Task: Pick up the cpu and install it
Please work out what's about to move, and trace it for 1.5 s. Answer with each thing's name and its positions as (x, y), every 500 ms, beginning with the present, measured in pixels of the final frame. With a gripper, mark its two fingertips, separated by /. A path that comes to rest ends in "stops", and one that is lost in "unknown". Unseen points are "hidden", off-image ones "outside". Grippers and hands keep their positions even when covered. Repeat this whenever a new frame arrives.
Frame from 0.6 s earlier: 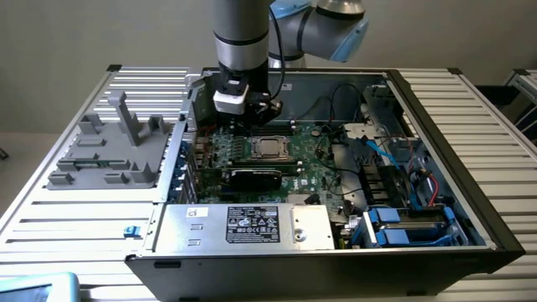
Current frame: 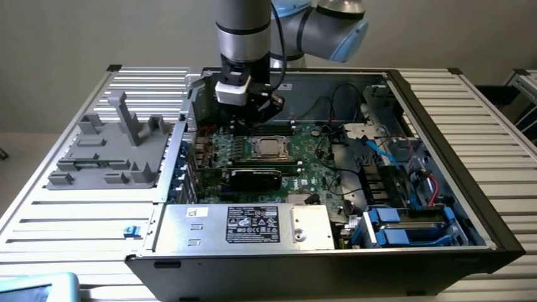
gripper: (251, 133)/(251, 133) (255, 132)/(255, 132) (258, 134)/(259, 134) (262, 132)/(263, 132)

